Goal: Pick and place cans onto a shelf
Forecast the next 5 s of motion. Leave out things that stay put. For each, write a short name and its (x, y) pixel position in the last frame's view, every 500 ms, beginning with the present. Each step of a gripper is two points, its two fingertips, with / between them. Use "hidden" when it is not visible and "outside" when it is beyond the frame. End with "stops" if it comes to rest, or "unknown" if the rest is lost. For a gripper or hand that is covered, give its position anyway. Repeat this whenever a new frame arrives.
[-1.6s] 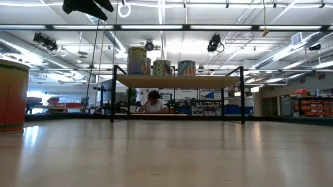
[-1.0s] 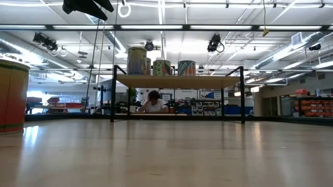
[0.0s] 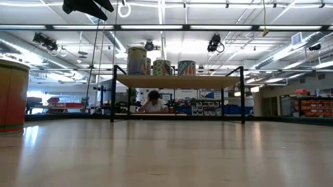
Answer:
yellow and orange corn can: hidden hidden hidden (331, 42) (244, 14) (216, 14) (209, 17) (206, 15) (208, 17) (213, 17) (219, 26)
robot's right gripper: outside outside outside outside outside/(248, 12) (201, 3)/(215, 17) (194, 10)/(204, 21) (192, 8)/(197, 17) (195, 14)/(198, 17) (199, 11)/(202, 5) (207, 24)/(208, 17)

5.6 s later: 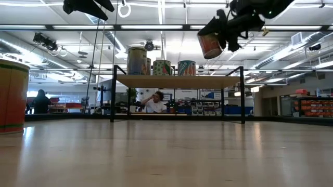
yellow and orange corn can: (210, 44) (214, 58) (214, 59) (215, 54) (218, 56) (220, 56) (219, 57) (218, 60) stops
robot's right gripper: (200, 43)/(198, 34) (206, 58)/(204, 50) (206, 56)/(205, 50) (205, 49)/(209, 42) (209, 51)/(214, 45) (209, 52)/(215, 45) (209, 54)/(215, 47) (207, 55)/(212, 47) (208, 51)/(213, 44) (213, 43)/(218, 38) (220, 11)/(222, 5)

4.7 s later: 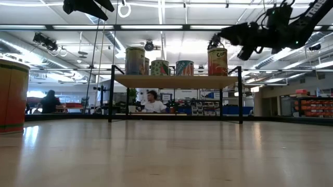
yellow and orange corn can: (9, 96) (9, 96) (9, 96) (9, 96) (9, 96) (9, 96) (9, 96) (9, 96) (44, 98) (90, 100) (113, 100)
robot's left gripper: (108, 19)/(113, 11) (108, 19)/(113, 11) (108, 19)/(113, 11) (108, 19)/(113, 11) (122, 3)/outside outside outside outside (38, 88)/(24, 77) (91, 85)/(84, 80) (104, 94)/(98, 92)
robot's right gripper: (217, 34)/(221, 30) outside outside outside outside outside outside outside outside outside outside

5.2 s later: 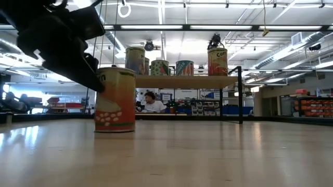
yellow and orange corn can: (116, 100) (136, 101) (151, 56) (141, 17) hidden (160, 1) (164, 2) hidden hidden hidden hidden
robot's left gripper: (109, 93)/(102, 90) (142, 88)/(141, 82) (157, 63)/(161, 51) (147, 8)/outside outside outside outside outside outside outside outside

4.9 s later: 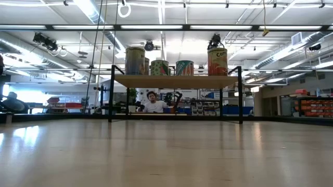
yellow and orange corn can: hidden hidden hidden hidden hidden hidden (196, 6) (206, 28) (208, 44) (211, 61) (210, 63)
robot's left gripper: outside outside outside outside outside outside outside outside (158, 3)/outside (160, 13)/(168, 5) (161, 14)/(169, 5)
robot's right gripper: outside outside outside outside outside outside outside (200, 25)/(199, 32) (207, 45)/(202, 51) (209, 52)/(201, 58) (207, 55)/(198, 62)

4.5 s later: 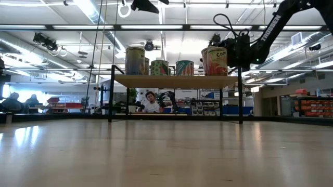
yellow and orange corn can: (211, 61) (210, 63) (210, 66) stops
robot's left gripper: (160, 13)/(168, 5) (161, 14)/(169, 5) (161, 14)/(169, 5) outside outside outside outside outside outside stops
robot's right gripper: (209, 52)/(201, 58) (207, 55)/(198, 62) (209, 44)/(201, 51) (203, 15)/(200, 28) (181, 45)/(182, 54) (180, 61)/(182, 67) (185, 65)/(185, 69) (186, 65)/(183, 68) (187, 65)/(184, 69) (185, 67)/(186, 72) (187, 67)/(186, 71)

